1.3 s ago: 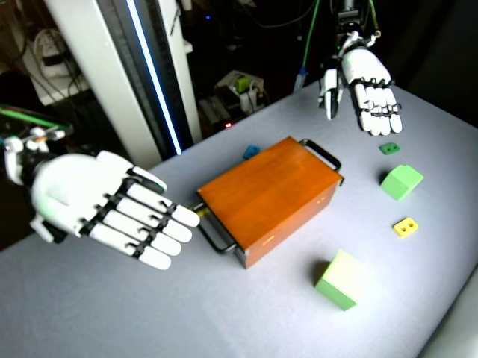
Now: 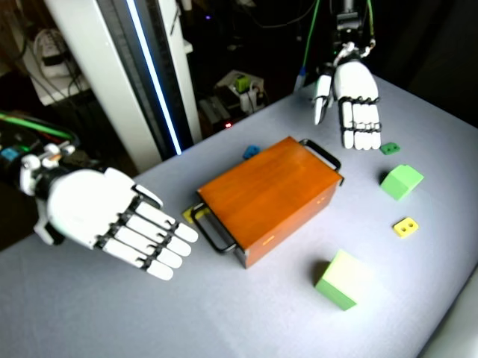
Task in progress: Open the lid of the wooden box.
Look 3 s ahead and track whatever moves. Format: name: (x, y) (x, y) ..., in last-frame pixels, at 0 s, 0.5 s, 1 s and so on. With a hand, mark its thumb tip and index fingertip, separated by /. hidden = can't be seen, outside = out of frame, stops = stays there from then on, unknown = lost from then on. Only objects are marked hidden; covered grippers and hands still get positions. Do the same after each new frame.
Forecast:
wooden box with black handles: (270, 198) (270, 198) (270, 198) (272, 197) (278, 194) (292, 212) (303, 231)
left robot hand: (161, 205)/(196, 237) (161, 213)/(194, 247) (167, 210)/(200, 245) (174, 204)/(208, 237) (178, 194)/(213, 226) (186, 193)/(221, 224) (192, 196)/(227, 227)
right robot hand: (317, 123)/(348, 147) (304, 126)/(330, 155) (297, 129)/(321, 158) (299, 127)/(324, 154) (309, 119)/(339, 141) (322, 119)/(361, 134) (332, 122)/(376, 132)

